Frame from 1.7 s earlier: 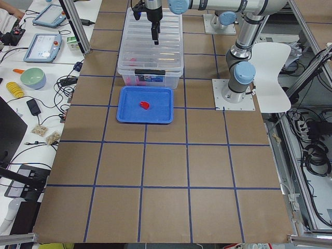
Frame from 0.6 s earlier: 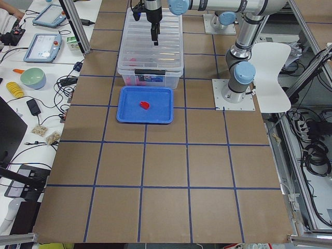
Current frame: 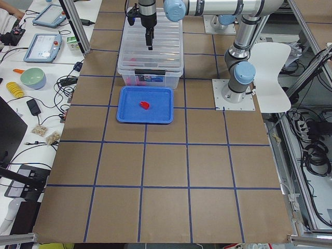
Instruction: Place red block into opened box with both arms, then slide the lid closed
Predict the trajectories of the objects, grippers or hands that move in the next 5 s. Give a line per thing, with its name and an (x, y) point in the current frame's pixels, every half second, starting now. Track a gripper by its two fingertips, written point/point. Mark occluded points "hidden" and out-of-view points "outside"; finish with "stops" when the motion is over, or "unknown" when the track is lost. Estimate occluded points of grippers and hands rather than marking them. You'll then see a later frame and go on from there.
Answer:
red block: (145, 105) (145, 105) (145, 105) (145, 105) (145, 105) (145, 105) (145, 105) (144, 105) (142, 103) (142, 86) (142, 67)
clear ribbed box lid: (152, 40) (152, 38) (152, 35) (153, 32) (153, 27) (153, 22) (154, 18) (154, 17) stops
robot's left gripper: (151, 50)/(152, 39) (144, 67)/(146, 55) (141, 86)/(145, 73) (138, 99)/(142, 87) (139, 107)/(144, 95) (142, 109)/(147, 98) (143, 111)/(148, 99) (144, 110)/(148, 103) (143, 107)/(145, 103) (136, 93)/(138, 89) (138, 67)/(139, 63)
robot's right gripper: (153, 10)/(154, 3) (153, 12)/(154, 5) (153, 9)/(153, 2) (153, 5)/outside (153, 1)/outside outside outside outside stops

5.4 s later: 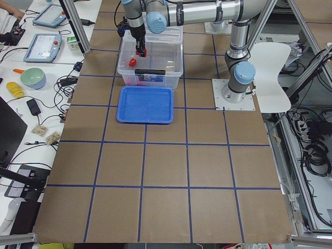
red block: (142, 52) (146, 56) (149, 60) (149, 65) hidden hidden hidden hidden hidden hidden hidden
robot's left gripper: (144, 57)/(144, 53) (149, 59)/(149, 55) (153, 64)/(153, 60) (151, 68)/(151, 64) (152, 72)/(152, 68) (153, 75)/(153, 71) (153, 76)/(154, 71) (151, 76)/(151, 67) (147, 68)/(148, 57) (147, 57)/(148, 46) (154, 48)/(155, 37)

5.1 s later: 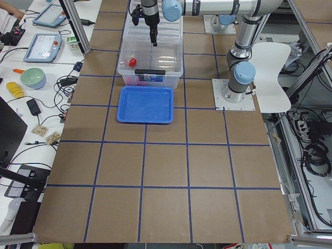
clear ribbed box lid: (154, 16) (154, 16) (154, 16) (154, 16) (154, 16) (154, 16) (154, 17) (153, 20) (153, 25) (152, 31) (152, 36)
robot's right gripper: outside outside outside outside outside outside outside outside outside (157, 4)/outside (156, 8)/(157, 1)

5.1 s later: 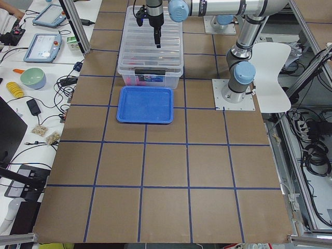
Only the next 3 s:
robot's right gripper: (156, 8)/(157, 1) (155, 9)/(156, 2) (153, 6)/outside outside outside outside outside

